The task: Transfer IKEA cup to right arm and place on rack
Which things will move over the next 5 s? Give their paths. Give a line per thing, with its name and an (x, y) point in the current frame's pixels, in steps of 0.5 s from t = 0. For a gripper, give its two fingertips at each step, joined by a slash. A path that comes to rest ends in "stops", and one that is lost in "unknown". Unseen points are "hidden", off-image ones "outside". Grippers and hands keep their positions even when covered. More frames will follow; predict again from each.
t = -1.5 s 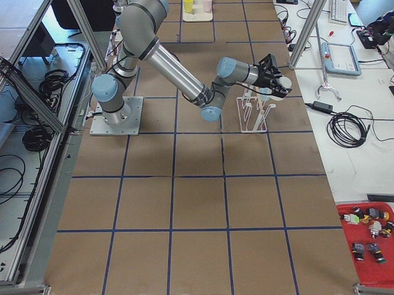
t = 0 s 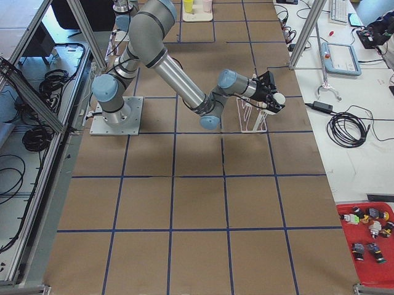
white IKEA cup: (275, 103) (272, 107) (270, 111) stops
robot's right gripper: (284, 98)/(286, 107) (282, 95)/(284, 106) (282, 86)/(285, 101) (275, 75)/(278, 91) (256, 64)/(256, 79) (231, 50)/(230, 64) (214, 40)/(213, 53) (205, 37)/(205, 49) stops

